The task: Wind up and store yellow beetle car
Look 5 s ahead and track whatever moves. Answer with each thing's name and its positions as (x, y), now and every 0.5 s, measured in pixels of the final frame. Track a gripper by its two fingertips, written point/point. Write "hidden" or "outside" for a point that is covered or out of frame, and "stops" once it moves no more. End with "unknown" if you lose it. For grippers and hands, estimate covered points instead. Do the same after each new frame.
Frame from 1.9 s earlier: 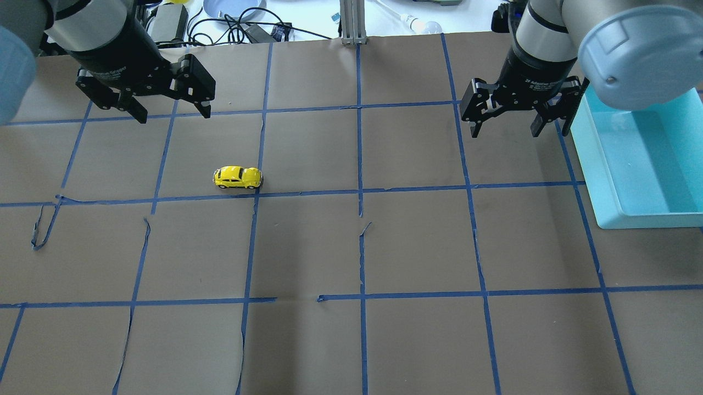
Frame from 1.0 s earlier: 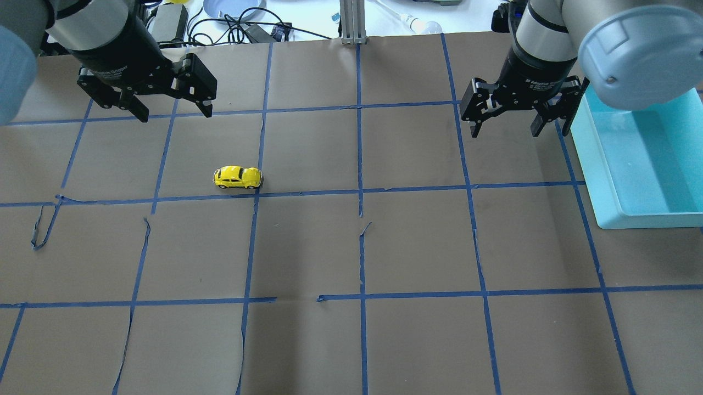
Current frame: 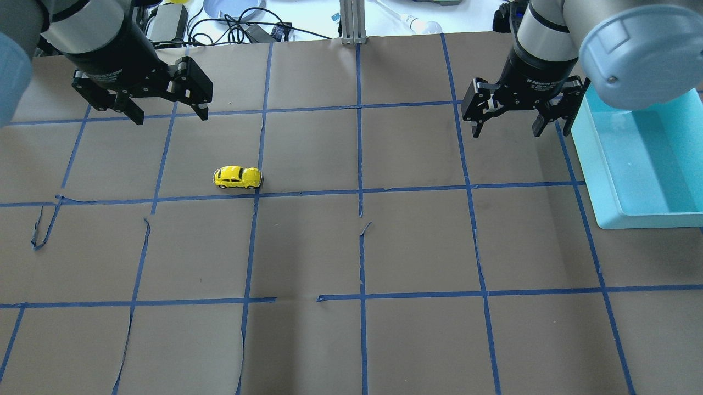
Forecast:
robot's left gripper: (145, 120)/(204, 115) (150, 121)/(208, 118) (156, 123)/(212, 123) (156, 123)/(212, 123) (154, 122)/(210, 123) (161, 118)/(213, 126) (200, 135)/(233, 159) (227, 138)/(234, 173) (241, 145)/(235, 179) (243, 152)/(237, 184) (240, 157)/(236, 189)
robot's right gripper: (477, 133)/(533, 132) (478, 128)/(534, 128) (496, 136)/(555, 132) (492, 126)/(551, 122) (485, 143)/(546, 140) (486, 146)/(546, 143) (485, 146)/(545, 143) (481, 142)/(540, 141) (470, 137)/(527, 139) (475, 131)/(533, 134) (480, 130)/(538, 132)

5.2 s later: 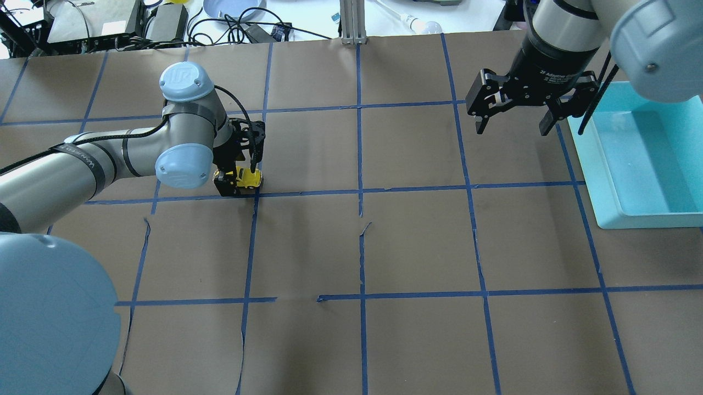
yellow beetle toy car: (238, 178) (238, 178) (230, 180) (211, 180) (188, 179) (174, 178) (206, 175) (326, 165) (500, 152) (538, 147) (543, 146)
robot's left gripper: (240, 160)/(236, 192) (240, 166)/(237, 192) (234, 172)/(232, 187) (215, 171)/(213, 186) (190, 170)/(188, 186) (174, 172)/(172, 187) (171, 163)/(166, 191) (179, 143)/(178, 176) (202, 115)/(214, 147) (183, 99)/(224, 119) (161, 114)/(216, 117)
robot's right gripper: (481, 129)/(540, 131) (482, 131)/(541, 132) (482, 131)/(541, 132) (482, 130)/(541, 132) (485, 130)/(545, 132) (487, 131)/(547, 132) (488, 131)/(548, 132) (489, 130)/(550, 131) (490, 130)/(551, 132) (492, 129)/(552, 131) (511, 126)/(569, 122)

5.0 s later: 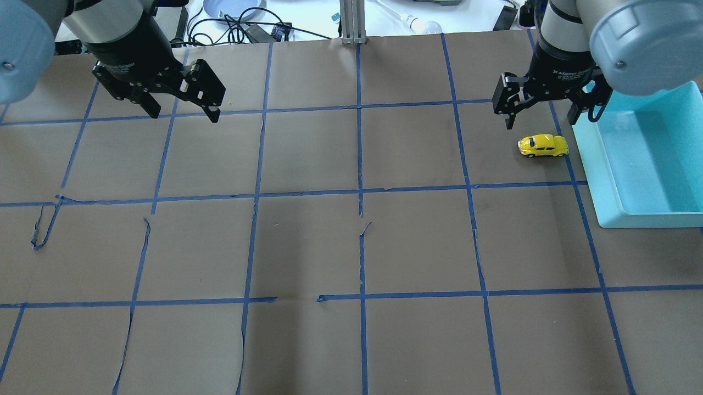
yellow beetle toy car: (543, 146) (543, 146) (543, 146) (543, 146) (543, 146) (543, 146) (542, 148) (554, 122) (590, 95) (639, 114) (657, 141)
robot's left gripper: (160, 115)/(215, 118) (142, 117)/(202, 111) (122, 109)/(185, 105) (114, 106)/(178, 102) stops
robot's right gripper: (511, 124)/(569, 120) (528, 123)/(574, 106) (537, 142)/(563, 114) (546, 160)/(556, 129) (545, 159)/(552, 128) (542, 161)/(548, 131) (541, 158)/(545, 138) (552, 133)/(555, 116) (587, 103)/(590, 86) (648, 120)/(649, 104) (660, 150)/(660, 134)

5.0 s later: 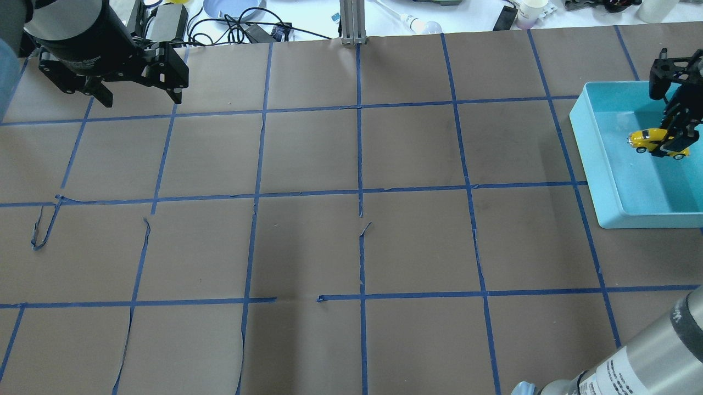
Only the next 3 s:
yellow beetle toy car: (658, 143) (648, 151) (633, 166) stops
robot's right gripper: (660, 151)/(660, 136) (650, 160)/(650, 145) (654, 150)/(661, 122) (668, 126)/(702, 106) (616, 100)/(672, 97) (546, 99)/(605, 99) (516, 106)/(575, 105)

